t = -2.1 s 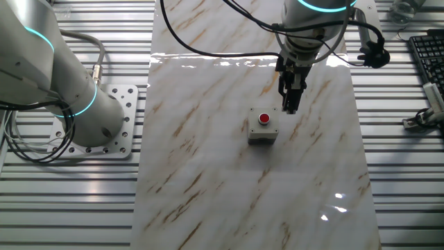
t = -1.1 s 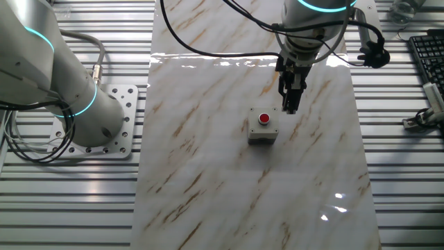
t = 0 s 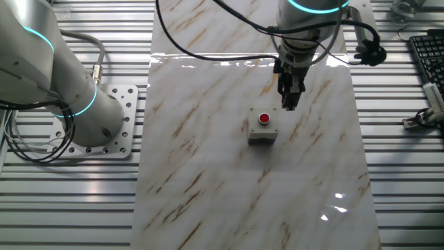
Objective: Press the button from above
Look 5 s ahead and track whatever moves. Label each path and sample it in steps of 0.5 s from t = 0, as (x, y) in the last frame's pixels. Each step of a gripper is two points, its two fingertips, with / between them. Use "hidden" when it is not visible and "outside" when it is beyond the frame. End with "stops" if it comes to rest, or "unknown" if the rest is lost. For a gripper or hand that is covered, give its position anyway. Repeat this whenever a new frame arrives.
gripper: (280, 77)/(284, 105) (283, 87)/(284, 98) (283, 92)/(283, 92) (282, 92)/(282, 92) (282, 90)/(283, 94) (281, 81)/(285, 102) (280, 72)/(287, 107) (279, 73)/(287, 107) (276, 78)/(285, 113) (274, 84)/(284, 119) (272, 91)/(283, 127)

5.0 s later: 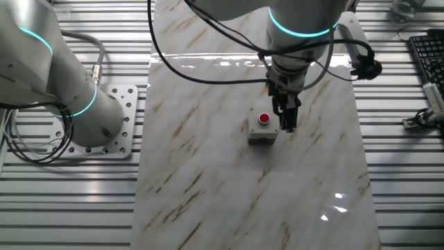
gripper: (272, 90)/(283, 126) (271, 95)/(282, 130) (269, 101)/(281, 136) (268, 107)/(281, 142) (268, 109)/(281, 143) (268, 113)/(283, 148) stops

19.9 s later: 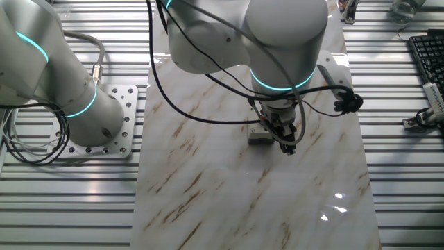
gripper: (268, 114)/(284, 147) (268, 114)/(284, 147) (268, 116)/(285, 149) (266, 117)/(283, 149) (264, 120)/(281, 152) (264, 121)/(282, 153) (266, 123)/(282, 157) (267, 120)/(282, 154) (269, 111)/(286, 144) (268, 106)/(285, 139) (267, 105)/(284, 138)

